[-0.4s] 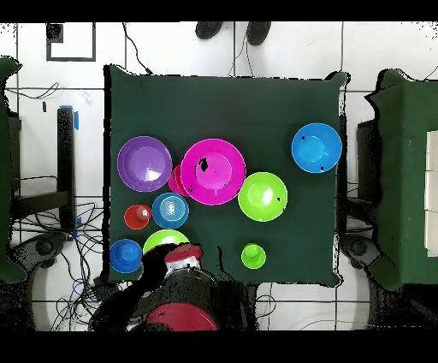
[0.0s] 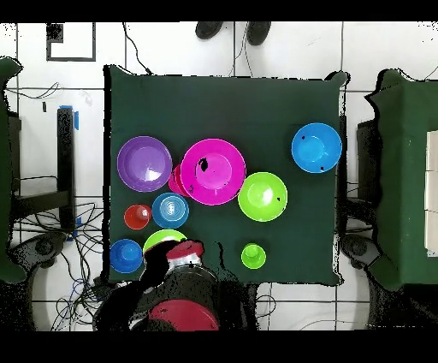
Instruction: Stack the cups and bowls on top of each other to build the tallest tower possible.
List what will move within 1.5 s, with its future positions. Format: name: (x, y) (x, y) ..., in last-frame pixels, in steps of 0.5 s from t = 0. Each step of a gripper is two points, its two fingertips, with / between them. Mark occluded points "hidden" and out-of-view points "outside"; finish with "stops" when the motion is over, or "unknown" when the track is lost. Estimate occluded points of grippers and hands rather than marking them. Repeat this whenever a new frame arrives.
gripper: (204, 240)/(204, 240) (219, 228)/(219, 228) (216, 236)/(216, 236) (204, 285)/(204, 285)

